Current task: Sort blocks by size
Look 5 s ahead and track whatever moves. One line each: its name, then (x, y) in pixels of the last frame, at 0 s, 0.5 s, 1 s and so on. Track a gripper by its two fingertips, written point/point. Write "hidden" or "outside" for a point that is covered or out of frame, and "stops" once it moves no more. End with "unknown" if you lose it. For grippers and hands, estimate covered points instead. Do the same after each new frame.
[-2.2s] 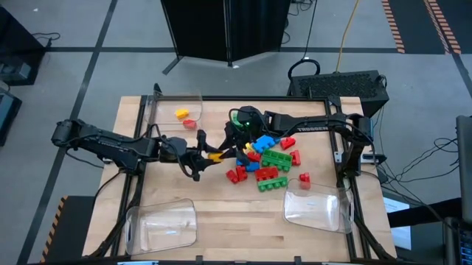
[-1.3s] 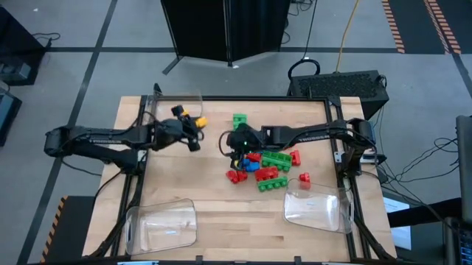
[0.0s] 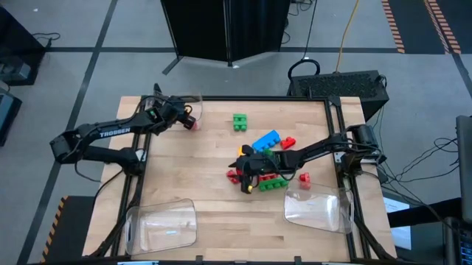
small red block: (232, 176) (232, 176) (232, 176) hidden hidden hidden (228, 174) (226, 167) (222, 164) stops
robot's left gripper: (179, 106)/(187, 110) (185, 104)/(193, 111) (194, 106)/(202, 115) (197, 107)/(204, 116) (197, 107)/(205, 116) (198, 107)/(206, 117) (208, 121)/(211, 133) (214, 150)/(212, 163) (216, 156)/(212, 168) (220, 158)/(217, 170) (222, 158)/(219, 169)
robot's right gripper: (228, 175)/(228, 167) (234, 179)/(234, 170) (231, 178)/(234, 164) (228, 180)/(232, 166) (232, 179)/(234, 169) (231, 175)/(232, 169) (229, 177)/(230, 172) (227, 172)/(226, 166) (222, 167)/(221, 162) stops

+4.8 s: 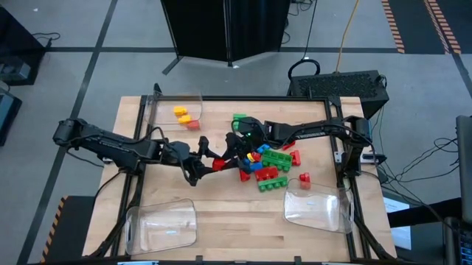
small red block: (219, 164) (218, 165) (216, 146) (204, 129) (190, 110) hidden hidden hidden hidden hidden hidden
robot's left gripper: (222, 159)/(218, 170) (222, 161)/(220, 168) (217, 142)/(217, 149) (205, 123)/(208, 130) (187, 104)/(192, 108) (178, 103)/(183, 107) (179, 105)/(184, 109) (176, 104)/(185, 110) (186, 99)/(195, 106) stops
robot's right gripper: (221, 167)/(219, 162) (221, 167)/(219, 162) (223, 157)/(223, 148) (236, 158)/(238, 148) (238, 162)/(242, 152) (246, 164)/(251, 155) (249, 166)/(254, 157) (275, 152)/(280, 143) (247, 146)/(251, 138) (240, 150)/(246, 145) (239, 154)/(246, 149)

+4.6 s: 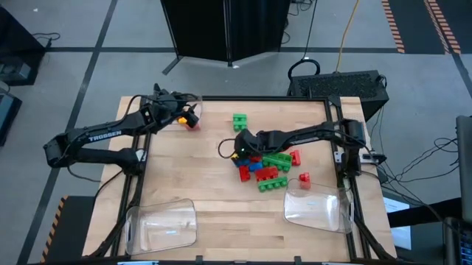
small yellow block: hidden hidden hidden (227, 144) (226, 149) (223, 152) (221, 155) (221, 157) (220, 158) (217, 143) (201, 125)
robot's left gripper: (187, 97)/(196, 104) (187, 97)/(196, 105) (188, 100)/(197, 108) (202, 118)/(206, 128) (211, 137)/(211, 150) (217, 145)/(214, 158) (221, 153)/(218, 164) (224, 153)/(221, 164) (224, 155)/(222, 161) (218, 139)/(218, 146) (199, 120)/(201, 126)
robot's right gripper: (238, 151)/(244, 146) (239, 155)/(245, 151) (241, 154)/(245, 151) (227, 146)/(229, 141) (226, 151)/(226, 147) (221, 156)/(220, 152) (222, 160)/(220, 156) (222, 161)/(220, 157) (222, 161)/(220, 157) (226, 153)/(225, 147) (229, 156)/(228, 150)

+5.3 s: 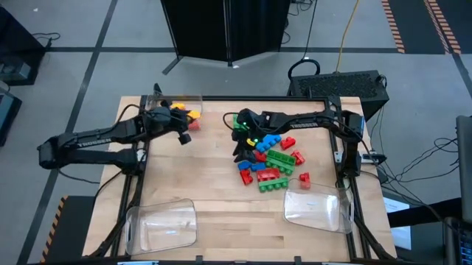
small yellow block: (193, 115) (182, 104) hidden hidden hidden (193, 107) stops
medium red block: (268, 174) (268, 174) (268, 174) (268, 174) (268, 174) (268, 174) (268, 174) (268, 175) (268, 185) stops
robot's left gripper: (191, 112)/(194, 118) (180, 102)/(184, 107) (182, 106)/(186, 110) (186, 105)/(189, 109) (186, 106)/(191, 110) (184, 101)/(192, 108) (192, 101)/(199, 110) (200, 117)/(206, 126) (205, 120)/(211, 130) stops
robot's right gripper: (234, 161)/(233, 156) (241, 161)/(241, 155) (246, 165)/(245, 158) (247, 169)/(248, 161) (250, 170)/(251, 162) (259, 163)/(260, 155) (264, 165)/(265, 157) (267, 177)/(266, 168) (266, 186)/(264, 177) (258, 171)/(256, 162) (259, 170)/(257, 163)

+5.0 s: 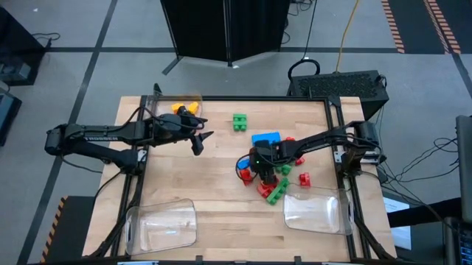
small blue block: hidden hidden (249, 167) (245, 168) (240, 169) (236, 166) (236, 167) (236, 168) (236, 168) (236, 166) (237, 159)
robot's left gripper: (208, 121)/(213, 132) (213, 133)/(216, 146) (221, 154)/(219, 168) (229, 159)/(227, 172) (230, 161)/(228, 174) (231, 161)/(229, 173) (238, 164)/(234, 175) (239, 164)/(236, 175) (240, 165)/(237, 173) (238, 161)/(237, 169) (237, 156)/(237, 164)
robot's right gripper: (259, 170)/(257, 163) (257, 170)/(256, 164) (248, 173)/(247, 167) (245, 173)/(244, 168) (239, 174)/(238, 169) (235, 171)/(234, 166) (236, 172)/(234, 167) (236, 173)/(234, 168) (236, 173)/(234, 168) (234, 170)/(232, 163) (236, 165)/(235, 158)

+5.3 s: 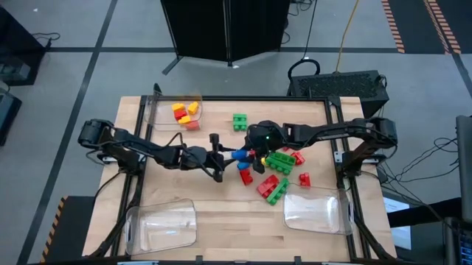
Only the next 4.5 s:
small blue block: (239, 155) (237, 157) (216, 149) (217, 150) (216, 151) (215, 151) hidden hidden hidden (173, 113)
robot's left gripper: (236, 152)/(236, 160) (224, 141)/(225, 150) (209, 126)/(212, 134) (212, 139)/(216, 149) (214, 141)/(220, 157) (214, 143)/(219, 158) (214, 143)/(218, 153) (203, 121)/(210, 130) (179, 102)/(189, 109) (165, 109)/(175, 115)
robot's right gripper: (241, 159)/(241, 152) (254, 154)/(255, 146) (270, 153)/(272, 145) (273, 154)/(275, 146) (273, 154)/(275, 146) (273, 154)/(275, 146) (274, 155)/(276, 147) (280, 157)/(283, 149) stops

